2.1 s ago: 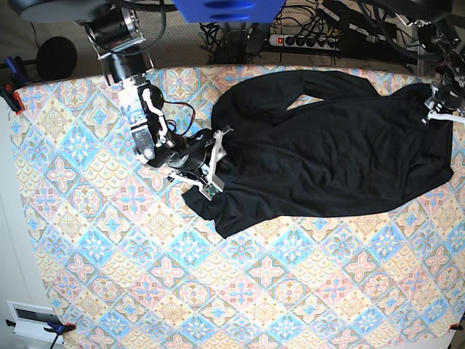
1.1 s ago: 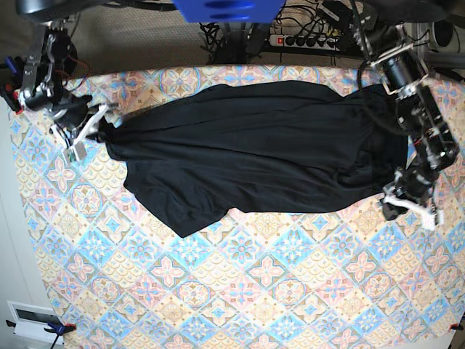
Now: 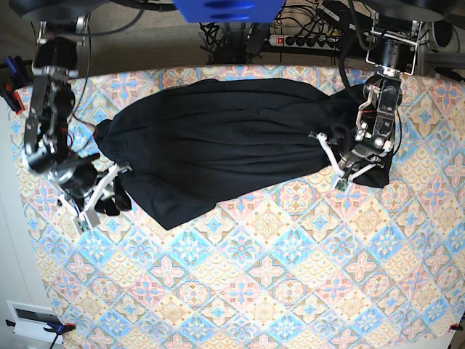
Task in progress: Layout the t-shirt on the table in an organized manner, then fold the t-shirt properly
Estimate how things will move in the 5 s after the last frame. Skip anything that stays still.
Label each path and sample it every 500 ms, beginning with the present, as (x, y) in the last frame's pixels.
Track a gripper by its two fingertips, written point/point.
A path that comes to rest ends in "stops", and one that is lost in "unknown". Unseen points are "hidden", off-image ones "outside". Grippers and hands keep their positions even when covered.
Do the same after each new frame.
black t-shirt: (236, 144) (248, 139) (261, 138) (264, 138) (267, 142) (267, 142) (267, 142) (267, 138) (268, 135) (271, 135) (273, 135)
robot's left gripper: (332, 158)/(331, 158) (378, 163)/(377, 163) (382, 167)/(381, 167) (399, 188)/(398, 188) (369, 212)/(368, 212) (371, 211)/(370, 211) (370, 206)/(369, 206) (385, 206)/(384, 206) (382, 186)/(372, 187) (287, 224)/(271, 222) (223, 214)/(208, 210)
robot's right gripper: (127, 199)/(118, 203) (148, 166)/(140, 170) (149, 123)/(140, 127) (120, 116)/(111, 119) (155, 115)/(146, 122) (159, 130)/(143, 139) (155, 122)/(141, 129) (134, 119)/(134, 119) (129, 87)/(128, 88) stops

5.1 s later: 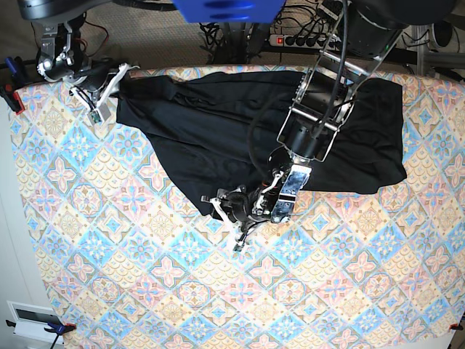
black t-shirt: (273, 135) (273, 135) (273, 135) (273, 135) (273, 135) (275, 138) (275, 147) (280, 147) stops
robot's left gripper: (216, 212)/(202, 207) (251, 237)/(251, 237) (247, 241)/(245, 241) (230, 213)/(214, 211) (204, 195)/(201, 194) (224, 231)/(223, 231) (279, 270)/(278, 270) (283, 233)/(281, 233) (303, 222)/(295, 220) (308, 224)/(307, 224) (317, 220)/(316, 220)
robot's right gripper: (129, 90)/(128, 90) (129, 90)/(128, 90) (129, 90)/(129, 90) (129, 89)/(129, 89) (130, 92)/(129, 92) (130, 92)/(129, 92) (129, 104)/(129, 104) (143, 108)/(142, 108) (146, 108)/(141, 111) (145, 164)/(135, 169) (157, 149)/(147, 153)

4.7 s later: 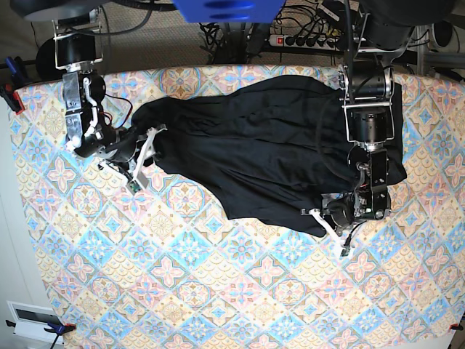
black t-shirt: (280, 148) (280, 148) (280, 148) (280, 148) (280, 148) (279, 148) (278, 148) (276, 148) (272, 149) stops
robot's left gripper: (317, 223)/(316, 223) (316, 220)/(315, 220) (316, 220)/(315, 220) (315, 220)/(314, 220) (307, 227)/(306, 226) (324, 258)/(308, 258) (320, 257)/(304, 256) (308, 256)/(292, 254) (273, 247)/(258, 245) (230, 228)/(216, 222) (226, 221)/(225, 221)
robot's right gripper: (160, 152)/(150, 157) (158, 150)/(146, 154) (155, 162)/(152, 164) (135, 169)/(135, 169) (117, 161)/(115, 161) (168, 171)/(156, 180) (174, 163)/(163, 172) (141, 178)/(139, 179) (136, 166)/(132, 167) (126, 166)/(116, 170) (126, 167)/(117, 170)

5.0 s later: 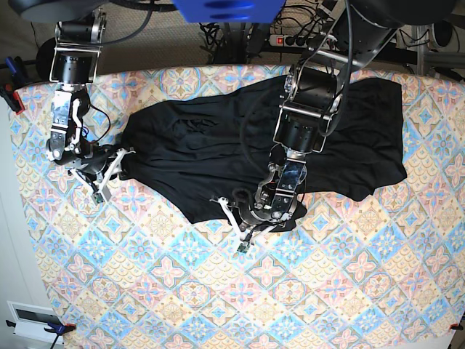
robot's left gripper: (226, 221)/(225, 221) (247, 230)/(247, 230) (259, 229)/(253, 228) (260, 229)/(252, 228) (263, 228)/(248, 226) (263, 229)/(253, 228) (274, 230)/(264, 230) (276, 225)/(267, 225) (299, 226)/(289, 227) (307, 212)/(297, 212) (302, 210)/(292, 210)
robot's right gripper: (126, 167)/(117, 170) (118, 164)/(117, 164) (116, 163)/(109, 165) (112, 167)/(99, 171) (129, 171)/(118, 175) (107, 183)/(106, 183) (115, 174)/(105, 177) (119, 161)/(109, 165) (143, 161)/(143, 162) (115, 174)/(114, 175) (101, 193)/(101, 193)

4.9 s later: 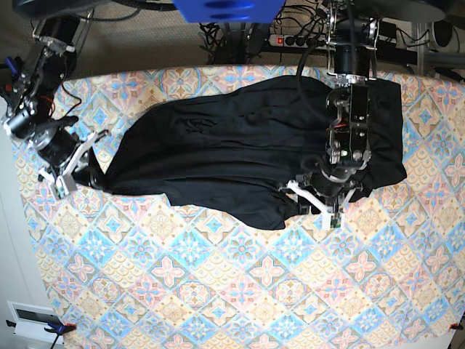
black t-shirt: (265, 151) (257, 156) (255, 157) (255, 157) (252, 161) (243, 172) (242, 192) (245, 217) (247, 228) (245, 210) (243, 201)
robot's left gripper: (304, 213)/(294, 213) (271, 159)/(261, 155) (258, 120)/(249, 112) (269, 117)/(257, 104) (254, 120)/(252, 118) (290, 176)/(289, 176) (352, 257)/(351, 257) (370, 314)/(370, 314) (400, 317)/(392, 318) (375, 242)/(352, 239) (368, 196)/(347, 189)
robot's right gripper: (104, 181)/(104, 181) (79, 193)/(78, 193) (75, 194)/(75, 194) (75, 194)/(74, 194) (75, 194)/(75, 194) (67, 182)/(67, 182) (105, 222)/(105, 222) (131, 259)/(131, 259) (143, 306)/(141, 306) (154, 264)/(142, 267) (154, 237)/(142, 241)

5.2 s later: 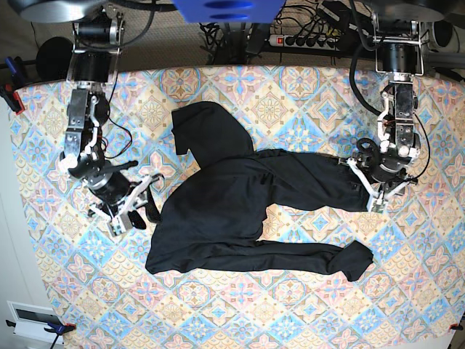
black t-shirt: (243, 201) (243, 201) (246, 207) (265, 208) (272, 209) (272, 209) (269, 211) (251, 207) (225, 200) (220, 198) (215, 203)
robot's left gripper: (376, 194)/(355, 188) (368, 188)/(356, 188) (389, 256)/(388, 257) (436, 250)/(434, 252) (432, 214)/(421, 221) (410, 206)/(398, 211) (389, 207)/(376, 211) (388, 215)/(375, 219) (377, 226)/(363, 227) (330, 231)/(316, 226) (307, 244)/(305, 243)
robot's right gripper: (155, 217)/(143, 222) (151, 216)/(138, 222) (143, 201)/(131, 206) (170, 182)/(158, 189) (194, 145)/(185, 154) (208, 131)/(193, 145) (151, 131)/(150, 131) (55, 135)/(55, 135) (12, 116)/(12, 116) (18, 123)/(18, 123) (19, 123)/(18, 123)

